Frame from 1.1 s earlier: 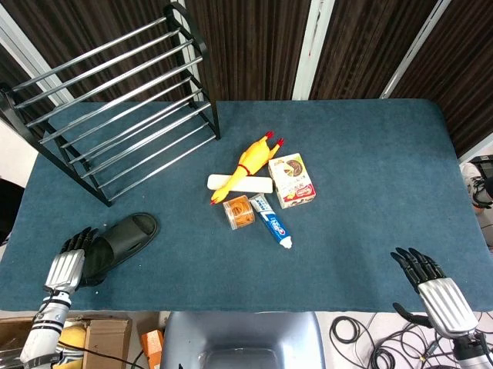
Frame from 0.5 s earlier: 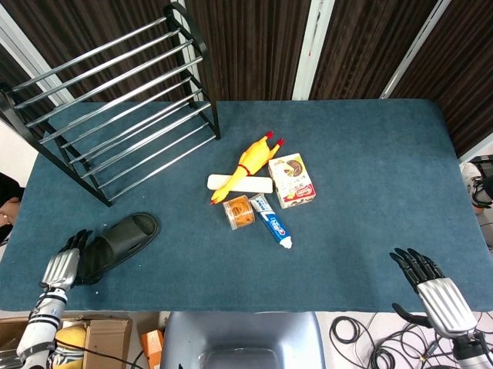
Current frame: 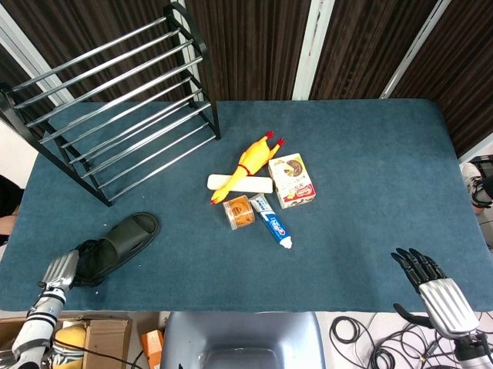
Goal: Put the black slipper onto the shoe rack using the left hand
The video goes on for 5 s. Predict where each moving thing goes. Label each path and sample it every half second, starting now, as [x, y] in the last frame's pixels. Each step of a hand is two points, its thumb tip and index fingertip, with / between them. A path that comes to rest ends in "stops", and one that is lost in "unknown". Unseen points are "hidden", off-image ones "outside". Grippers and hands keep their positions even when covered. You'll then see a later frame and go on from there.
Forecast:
black slipper: [117, 248] [132, 229] [169, 220] [161, 187] [155, 171] [148, 157] [142, 151] [140, 147] [142, 145] [150, 146] [161, 151]
left robot hand: [102, 278]/[100, 242] [123, 268]/[114, 233] [159, 257]/[151, 224] [159, 218]/[143, 191] [157, 200]/[138, 177] [154, 184]/[132, 165] [148, 178]/[126, 159] [142, 174]/[122, 156] [139, 157]/[120, 150] [144, 160]/[125, 148] [153, 164]/[135, 146]
right robot hand: [394, 304]/[391, 253] [395, 304]/[393, 254] [394, 307]/[389, 255] [396, 308]/[391, 257] [400, 309]/[396, 257] [406, 308]/[406, 255] [409, 309]/[408, 256] stops

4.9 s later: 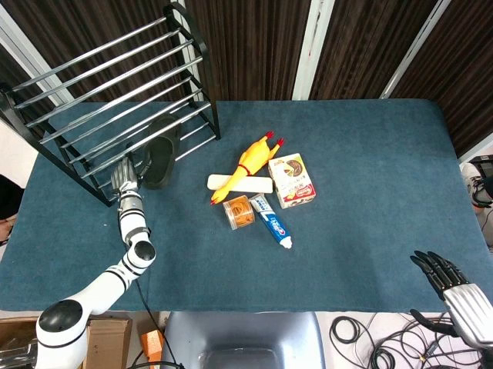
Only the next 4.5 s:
black slipper: [161, 151] [161, 151] [161, 151] [161, 151] [161, 151] [161, 151] [165, 149] [167, 146] stops
left robot hand: [150, 161]/[131, 145] [166, 176]/[149, 151] [161, 182]/[146, 161] [150, 190]/[138, 168] [145, 192]/[136, 170] [150, 193]/[143, 171] [165, 190]/[158, 168] [173, 183]/[167, 160] [179, 181]/[172, 155] [188, 188]/[177, 158]

